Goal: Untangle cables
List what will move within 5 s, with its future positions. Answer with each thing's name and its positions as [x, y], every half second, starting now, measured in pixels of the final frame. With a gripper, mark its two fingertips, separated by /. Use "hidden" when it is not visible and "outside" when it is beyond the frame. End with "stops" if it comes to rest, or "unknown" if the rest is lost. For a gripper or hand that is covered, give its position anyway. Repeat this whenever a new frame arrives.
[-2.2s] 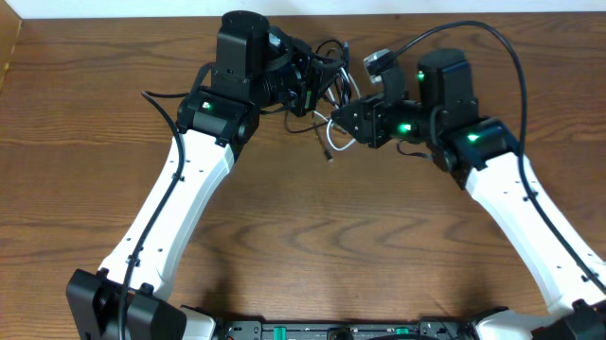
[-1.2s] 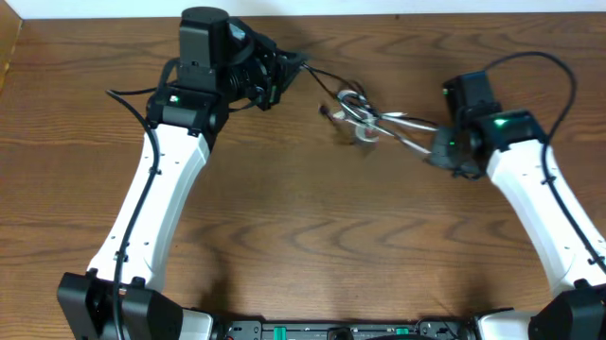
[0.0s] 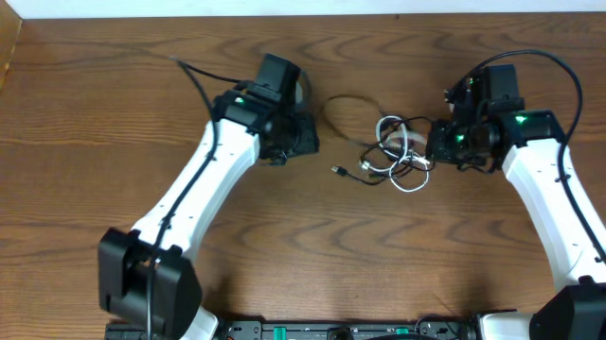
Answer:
white cable: [400, 155] [398, 156] [397, 157] [396, 158] [391, 163] [369, 166] [328, 164] [327, 164] [323, 166] [343, 170] [369, 175]
black cable: [371, 140] [377, 140] [383, 140] [383, 141] [370, 138] [348, 143] [320, 159] [314, 169] [310, 172] [330, 169] [355, 166]
black cable: [398, 151] [396, 151] [395, 151] [395, 152] [391, 159] [373, 164] [340, 162] [339, 162] [335, 161] [353, 162] [375, 162]
robot's left gripper: [299, 146]/[321, 142] [318, 140]/[348, 136] [354, 167]/[383, 158] [380, 160]/[381, 160] [350, 85]/[351, 85] [297, 66]/[299, 65] [285, 113]/[286, 112] [264, 149]/[265, 148] [262, 157]/[264, 156] [259, 138]/[278, 134] [305, 115]/[334, 124]
robot's right gripper: [428, 148]/[428, 148] [408, 157]/[408, 157] [409, 155]/[409, 155] [410, 156]/[410, 156] [430, 167]/[430, 167] [433, 184]/[442, 187] [384, 138]/[403, 141] [362, 147]/[373, 150] [354, 157]/[360, 158] [358, 153]/[358, 153] [382, 113]/[382, 113]

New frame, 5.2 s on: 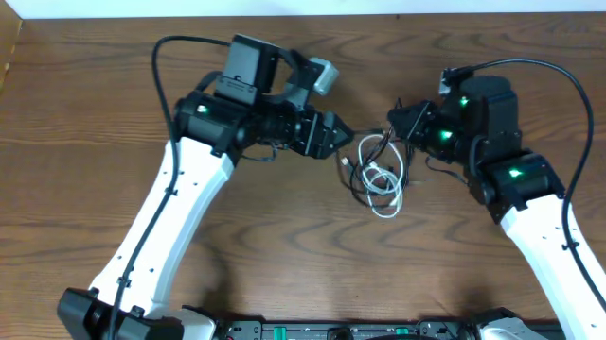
white cable: [380, 177] [381, 178] [383, 179] [382, 179] [381, 178] [350, 161] [344, 162] [334, 162] [340, 161] [365, 157] [388, 154]
black cable: [365, 164] [371, 165] [376, 166] [377, 165] [377, 159] [355, 102] [328, 85] [319, 85] [320, 79] [325, 68] [327, 63]
black cable: [384, 162] [387, 166] [388, 168] [388, 168] [386, 166] [341, 155] [329, 154] [320, 153] [327, 148] [355, 133] [379, 124]
robot's left gripper: [330, 122]/[355, 136] [370, 126]/[392, 142] [388, 124]/[406, 141] [409, 130]/[414, 136] [398, 100]/[400, 101] [383, 3]/[384, 4] outside outside outside outside outside
robot's right gripper: [390, 114]/[390, 114] [402, 110]/[402, 110] [404, 109]/[404, 109] [402, 104]/[402, 104] [415, 100]/[430, 112] [400, 114]/[425, 124] [365, 141]/[384, 140] [347, 156]/[360, 152] [333, 164]/[337, 159] [350, 144]/[350, 144] [419, 112]/[419, 112]

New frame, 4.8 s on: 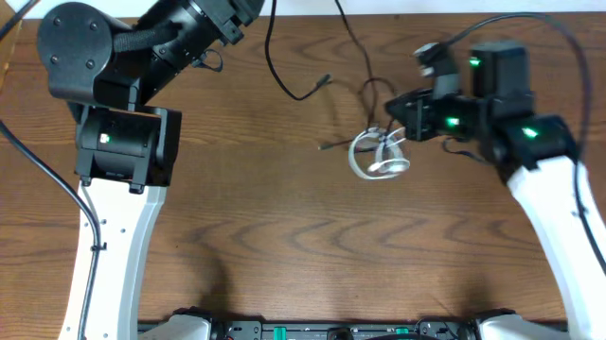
white cable: [380, 155] [401, 153] [422, 152] [438, 159] [452, 172] [429, 171] [421, 169] [421, 163] stops
black cable: [328, 61] [326, 64] [324, 67] [305, 93] [273, 134] [266, 91] [231, 90] [262, 103] [304, 101] [307, 111] [316, 104]
black cable: [371, 125] [392, 122] [412, 119] [420, 123] [420, 130] [397, 135] [381, 136] [383, 131] stops
robot's left gripper: outside outside outside [225, 38]/[227, 38] [197, 79]/[199, 79] outside outside outside outside [290, 6]/[291, 7] [291, 8]/[292, 9]
robot's right gripper: [390, 107]/[390, 107] [437, 115]/[437, 115] [465, 74]/[465, 74] [533, 115]/[533, 115] [475, 103]/[475, 103] [450, 107]/[450, 107] [411, 118]/[434, 120] [385, 95]/[405, 80] [348, 105]/[355, 63] [331, 107]/[333, 67] [327, 75]/[327, 75]

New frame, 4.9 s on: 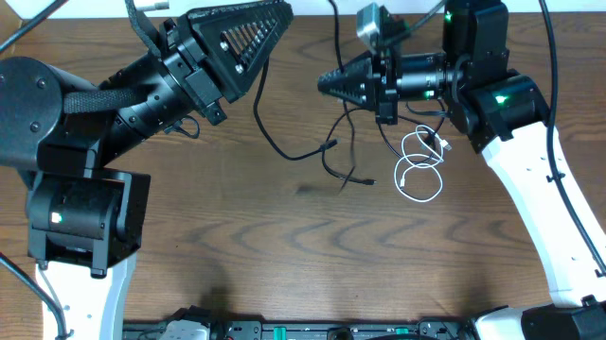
black cable: [312, 104] [332, 104] [518, 68] [576, 80] [585, 68] [586, 65] [578, 74] stops
robot's left gripper: [291, 6]/[292, 8] [297, 15]/[307, 20] [307, 26]/[320, 25] [271, 55]/[289, 54] [259, 59]/[279, 58] [259, 59]/[279, 58] [292, 70]/[311, 72] [380, 117]/[397, 119] [413, 139]/[438, 133] [436, 138]/[453, 134] [432, 131]/[434, 131]
robot's right gripper: [322, 85]/[322, 85] [381, 32]/[381, 32] outside outside outside [597, 43]/outside outside [594, 45]/outside [590, 48]/outside [584, 49]/outside [572, 51]/outside

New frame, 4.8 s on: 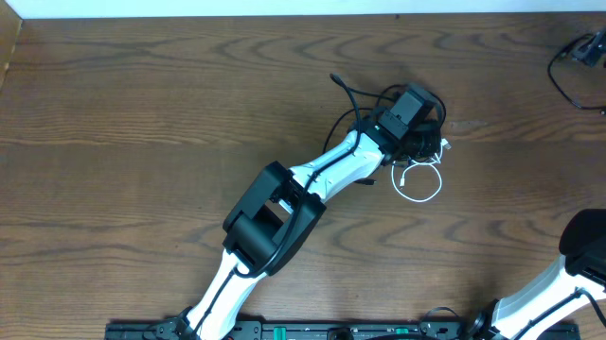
white cable: [419, 166] [388, 147] [331, 114] [301, 87] [298, 92] [295, 94] [297, 63] [285, 74] [270, 99] [267, 105] [280, 70]
black cable: [384, 130] [366, 133] [329, 136] [306, 127] [294, 136] [290, 140] [314, 143] [323, 150] [327, 159] [355, 147] [374, 158]
robot's left gripper: [442, 143]/[444, 143] [407, 97]/[409, 98] [353, 38]/[355, 39] outside outside outside outside outside [229, 19]/[230, 19] [265, 29]/[267, 28] outside
robot's right gripper: [578, 51]/outside [545, 46]/[587, 72] [478, 46]/[520, 61] [392, 85]/[420, 80] [338, 113]/[358, 96] [316, 127]/[323, 116] [358, 127]/[358, 127] [391, 145]/[391, 145] [353, 134]/[353, 134] [377, 126]/[377, 126] [404, 141]/[404, 141]

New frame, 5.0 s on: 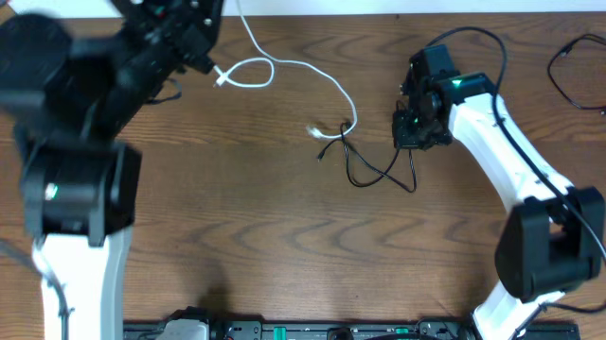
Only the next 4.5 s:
white cable: [280, 70] [225, 75] [213, 77] [214, 77] [233, 72] [268, 110] [288, 119] [297, 108] [306, 96] [314, 85]
black cable: [374, 158] [366, 172] [347, 171] stops
robot's left gripper: outside outside outside outside outside [249, 26]/[250, 26] [280, 39]/[282, 39] [287, 36]/[288, 36] [281, 30]/[282, 30] [236, 29]/[259, 27]
robot's right gripper: [404, 141]/[404, 141] [399, 155]/[409, 155] [342, 119]/[368, 107] [285, 153]/[293, 137] [320, 106]/[320, 106] [321, 107]/[343, 96] [299, 120]/[314, 93] [267, 133]/[274, 107] [276, 102]/[276, 102] [376, 33]/[376, 33]

